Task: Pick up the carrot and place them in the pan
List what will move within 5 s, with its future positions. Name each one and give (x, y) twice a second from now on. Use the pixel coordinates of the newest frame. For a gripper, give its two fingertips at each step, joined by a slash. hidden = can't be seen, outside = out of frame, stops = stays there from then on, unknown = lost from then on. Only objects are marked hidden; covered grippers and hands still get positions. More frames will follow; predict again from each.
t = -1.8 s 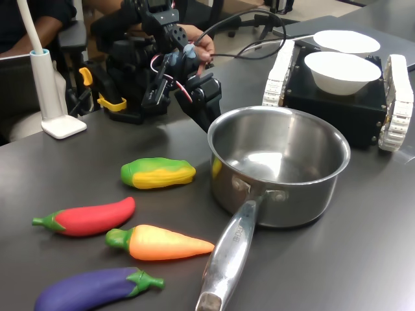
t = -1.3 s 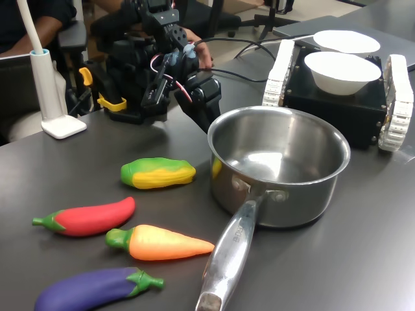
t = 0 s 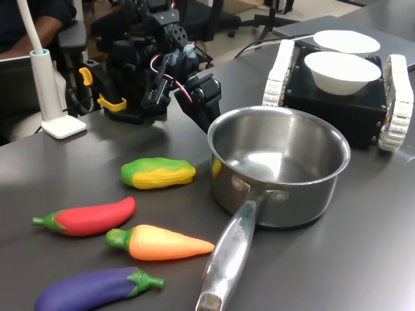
black robot gripper: (217, 138)/(213, 138) (217, 138)/(213, 138) (217, 138)/(213, 138) (217, 138)/(213, 138) (216, 135)/(212, 135) (215, 132)/(211, 132) (213, 126)/(210, 126) (206, 108)/(204, 107) (201, 84)/(197, 84) (193, 71)/(190, 71) (181, 62)/(179, 61)

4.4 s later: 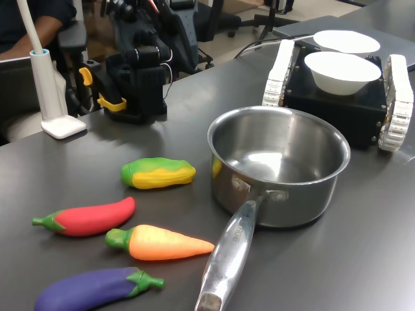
black robot gripper: (195, 73)/(192, 73) (183, 64)/(181, 63) (173, 73)/(172, 71) (172, 96)/(170, 94) (169, 117)/(167, 115) (158, 139)/(159, 137) (148, 170)/(153, 164) (146, 197)/(155, 184) (147, 211)/(157, 195) (149, 226)/(158, 205) (154, 241)/(162, 215)

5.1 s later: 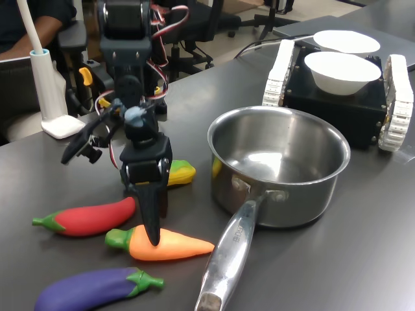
orange toy carrot: (157, 243) (155, 249) (155, 254) (159, 254) (161, 253) (160, 254) (159, 254) (159, 254) (159, 254) (160, 251) (161, 241)
black robot gripper: (155, 244)/(163, 216) (148, 253)/(159, 225) (132, 255)/(147, 225) (123, 257)/(141, 223) (139, 255)/(155, 223) (141, 259)/(162, 226) (143, 262)/(169, 230) (143, 272)/(169, 238) (148, 276)/(173, 243) (154, 274)/(174, 242) (163, 256)/(172, 232)

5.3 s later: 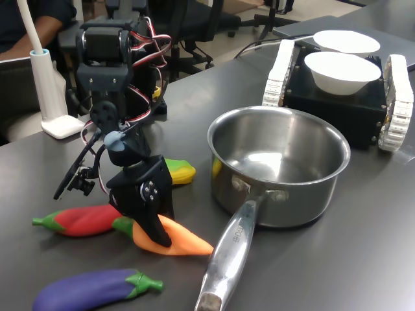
orange toy carrot: (161, 236) (150, 218) (142, 156) (168, 121) (223, 100) (270, 87) (289, 97) (287, 111) (285, 131) (288, 192) (274, 176)
black robot gripper: (168, 246)/(171, 225) (156, 227)/(160, 207) (149, 164)/(150, 144) (177, 130)/(173, 111) (234, 108)/(222, 93) (280, 94)/(264, 85) (298, 104)/(282, 96) (297, 118)/(282, 110) (299, 121)/(281, 118) (325, 102)/(288, 123) (324, 88)/(283, 118)

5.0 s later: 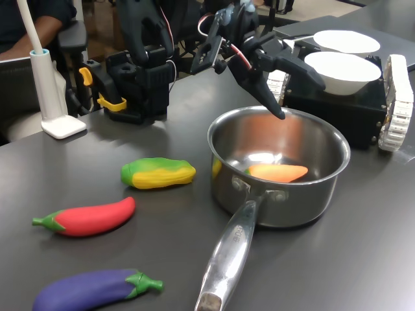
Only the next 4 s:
orange toy carrot: (274, 176) (281, 184) (275, 179) stops
black robot gripper: (324, 88)/(283, 118) (300, 75)/(285, 88) (284, 53)/(281, 55) (275, 45)/(272, 49) (263, 59)/(260, 61) (251, 72)/(248, 74) (239, 89)/(236, 90) (226, 117)/(223, 118) (220, 132)/(216, 132)

